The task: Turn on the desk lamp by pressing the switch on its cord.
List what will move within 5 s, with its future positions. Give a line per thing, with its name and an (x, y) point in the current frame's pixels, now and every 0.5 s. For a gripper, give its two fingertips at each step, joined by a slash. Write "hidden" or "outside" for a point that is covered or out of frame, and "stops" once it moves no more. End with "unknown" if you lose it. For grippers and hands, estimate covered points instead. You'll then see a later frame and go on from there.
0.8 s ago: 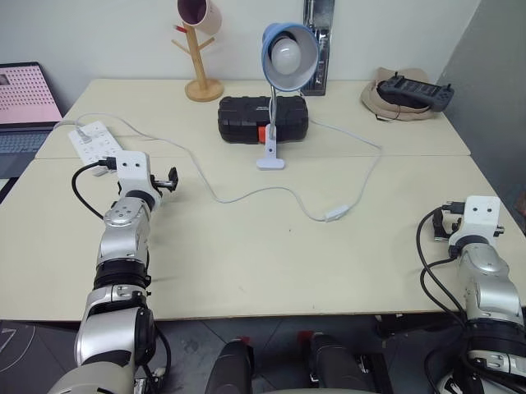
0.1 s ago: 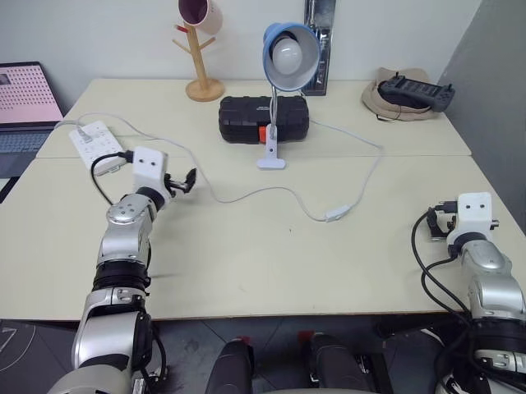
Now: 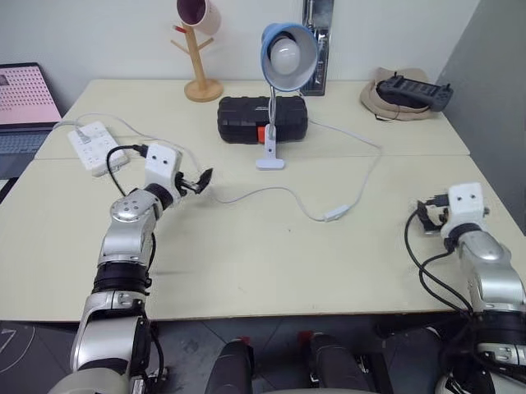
white inline cord switch: (336, 213) (335, 213) (333, 213) (332, 208) (332, 198) (331, 187) (328, 191) (326, 198) stops
left gripper: (212, 168)/(168, 158) (239, 201)/(207, 181) (266, 234)/(247, 204) (280, 243)/(265, 212) (287, 233)/(270, 209) (294, 223)/(274, 206) (309, 204)/(297, 199) (322, 188)/(315, 190) (325, 189)/(318, 191) stops
right gripper: (418, 202)/(461, 195) (386, 213)/(410, 196) (355, 225)/(359, 196) (341, 224)/(338, 196) (338, 211)/(337, 195) (335, 198)/(337, 194) (333, 202)/(336, 201) (331, 210)/(334, 208) stops

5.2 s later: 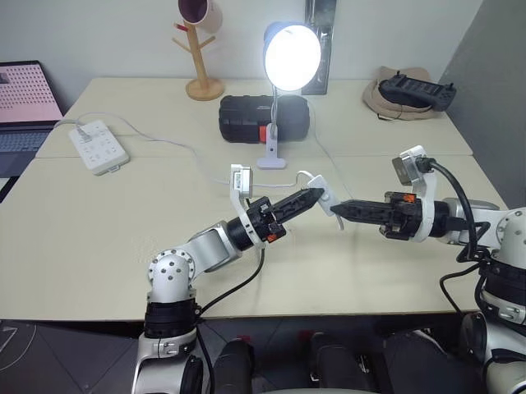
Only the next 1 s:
white inline cord switch: (325, 195) (316, 184) (294, 190)
left gripper: (324, 190)/(320, 193) (287, 192)/(278, 191) (251, 218)/(234, 193)
right gripper: (330, 209)/(333, 207) (322, 196)/(325, 195) (302, 197)/(304, 189)

